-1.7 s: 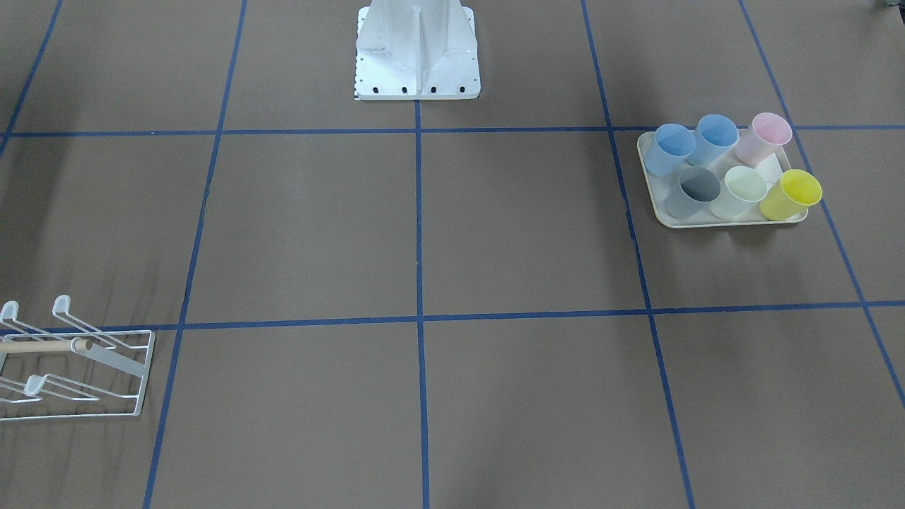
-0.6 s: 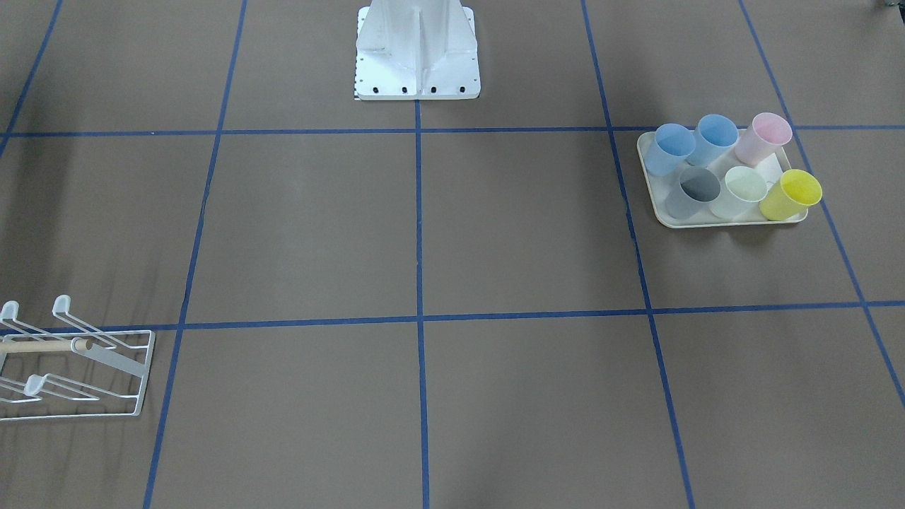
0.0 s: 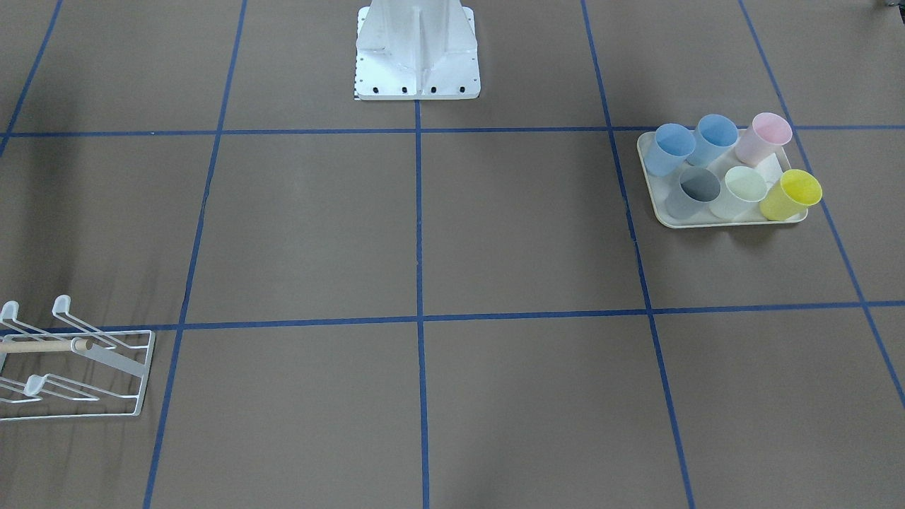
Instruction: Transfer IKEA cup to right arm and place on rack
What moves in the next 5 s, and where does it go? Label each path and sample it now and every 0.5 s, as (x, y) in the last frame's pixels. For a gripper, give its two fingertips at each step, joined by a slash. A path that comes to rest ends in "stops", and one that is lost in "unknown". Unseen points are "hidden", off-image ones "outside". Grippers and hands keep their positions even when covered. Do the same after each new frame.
robot's left gripper: outside outside outside/(896, 151) (897, 180)/(847, 170) (870, 187)/(822, 179) (852, 189)/(808, 181) (833, 193)/(806, 187) (827, 193)/(808, 190) (823, 194)/(810, 192) (815, 193)/(814, 193) (824, 187)/(824, 187)
robot's right gripper: outside outside outside (42, 160)/outside (88, 156)/(27, 171) (90, 156)/(30, 171) (90, 156)/(30, 172) (90, 157)/(29, 172) (89, 158)/(28, 173) (89, 159)/(29, 174) (95, 163)/(33, 180)

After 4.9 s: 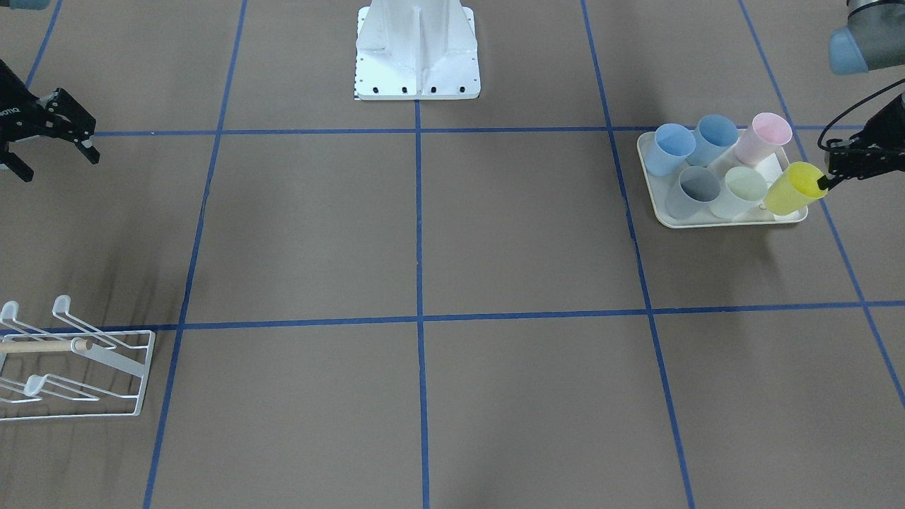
yellow cup: (796, 188) (801, 185) (806, 182) (797, 173) (722, 138) (629, 114) (523, 103) (493, 101) (471, 100) (463, 99) (460, 102)
robot's left gripper: (821, 187)/(820, 187) (856, 185)/(856, 185) (881, 190)/(880, 190) (836, 164)/(835, 164) (766, 125)/(766, 124) (670, 103)/(670, 103) (555, 98)/(554, 98) (517, 95)/(516, 95) (506, 97)/(505, 96) (498, 97)/(497, 96) (493, 100)/(492, 100)
robot's right gripper: (95, 162)/(33, 178) (107, 179)/(42, 200) (143, 200)/(78, 234) (211, 225)/(151, 270) (271, 219)/(218, 264) (375, 177)/(333, 222) (440, 144)/(402, 184) (458, 122)/(423, 159) (459, 117)/(425, 153) stops

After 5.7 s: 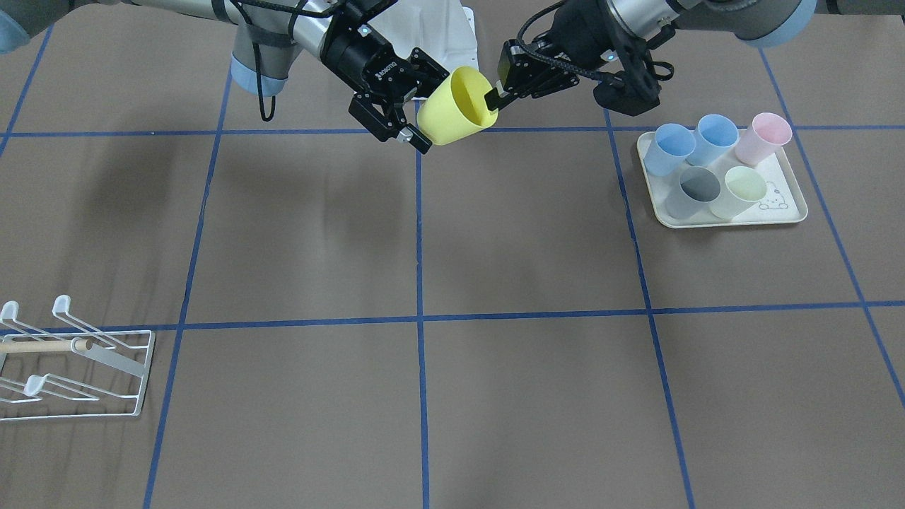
yellow cup: (457, 106) (457, 104) (458, 103) (455, 106) (444, 117) (337, 173) (230, 230) hidden hidden hidden hidden
robot's left gripper: (491, 104)/(490, 104) (490, 105)/(489, 105) (489, 105)/(488, 105) (510, 107)/(485, 100) (585, 131)/(544, 120) (720, 178)/(681, 168) (878, 187)/(829, 176) outside/(899, 168) stops
robot's right gripper: (461, 116)/(429, 148) (463, 115)/(435, 144) (463, 114)/(440, 138) (462, 115)/(439, 140) (453, 128)/(426, 153) (394, 177)/(358, 199) (255, 220)/(209, 244) (76, 258)/(23, 288) outside outside outside

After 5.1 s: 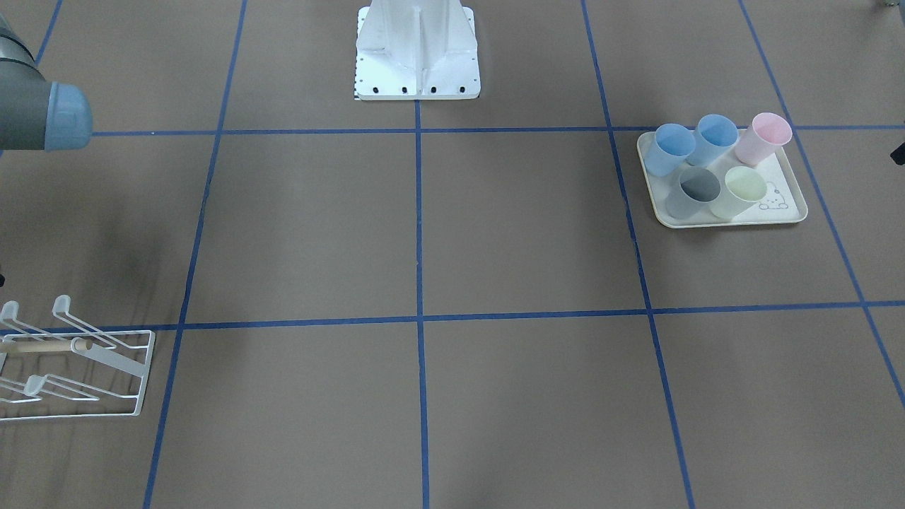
yellow cup: hidden hidden hidden hidden (0, 385) (8, 385) (17, 385) (20, 393) stops
robot's left gripper: outside/(896, 162) outside/(896, 162) outside/(895, 163) outside/(895, 163) outside/(896, 163) outside/(895, 163) outside/(895, 162) outside/(895, 162) outside/(897, 157) outside/(896, 139) outside/(865, 136)
robot's right gripper: outside outside outside outside outside outside outside outside outside (41, 310)/outside (127, 233)/(44, 279)

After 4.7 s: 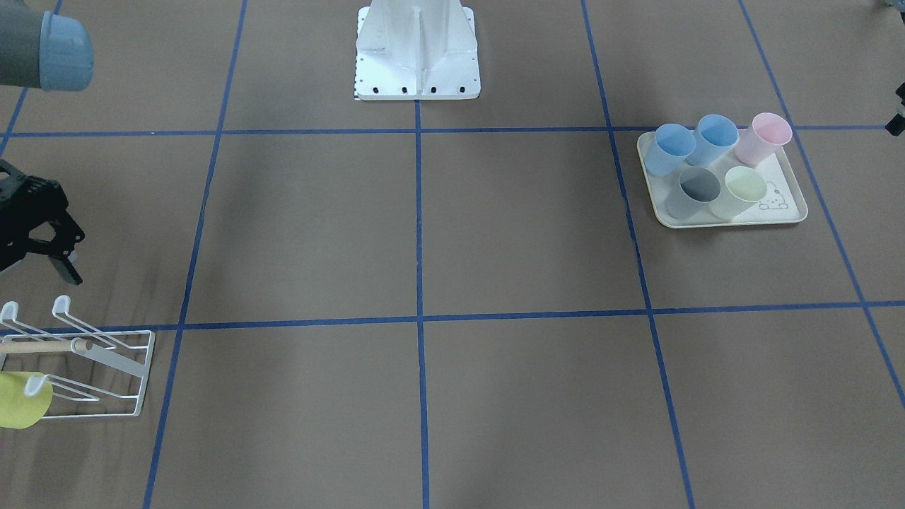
white cup: (738, 192) (738, 192) (738, 192) (738, 192) (738, 192) (738, 192) (738, 192) (739, 192) (744, 190) (761, 185) (787, 177)
robot's left gripper: outside/(892, 134) (896, 150)/(845, 142) (834, 164)/(785, 161) (808, 189)/(761, 187) (798, 200)/(756, 197) (793, 195)/(754, 191) (776, 191)/(752, 187) (768, 190)/(754, 188) (762, 188)/(761, 188) (810, 182)/(808, 182) (833, 172)/(832, 172)
robot's right gripper: (70, 286)/outside (159, 216)/(80, 258) (199, 201)/(128, 237) (201, 200)/(131, 236) (202, 200)/(132, 237) (203, 202)/(133, 238) (206, 202)/(136, 238) (207, 203)/(138, 239) (210, 203)/(142, 239) (218, 207)/(150, 245) (246, 239)/(182, 284)

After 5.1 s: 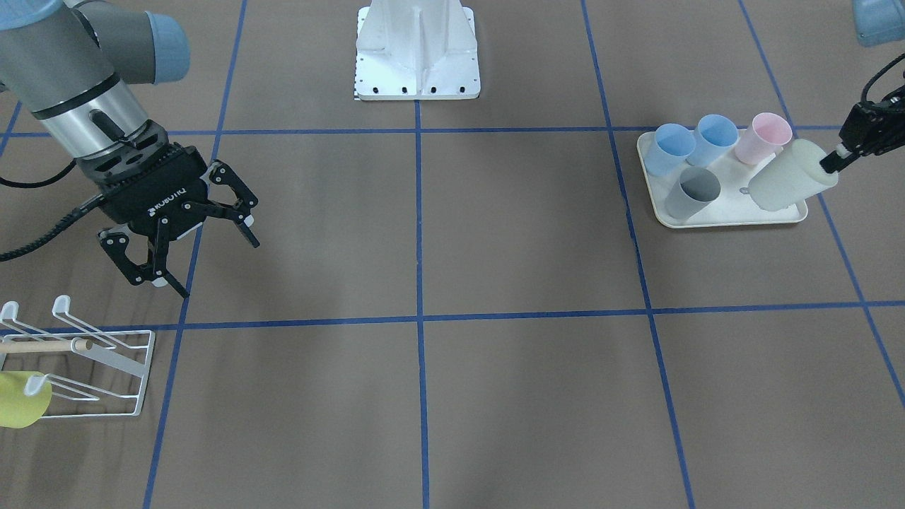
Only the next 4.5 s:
white cup: (792, 175) (727, 155) (663, 135) (612, 128) (567, 126) (534, 123) (515, 120) (500, 117) stops
robot's left gripper: (827, 170)/(826, 170) (788, 151)/(787, 150) (702, 129)/(701, 129) (641, 118)/(640, 118) (603, 125)/(602, 125) (561, 122)/(560, 121) (541, 120)/(540, 120) (536, 119)/(535, 118) stops
robot's right gripper: (252, 245)/(189, 290) (320, 248)/(267, 295) (394, 224)/(350, 269) (444, 177)/(415, 221) (471, 137)/(449, 180) (483, 126)/(460, 167) (488, 123)/(465, 164) (491, 119)/(468, 161) (493, 120)/(472, 158) (495, 119)/(475, 156)

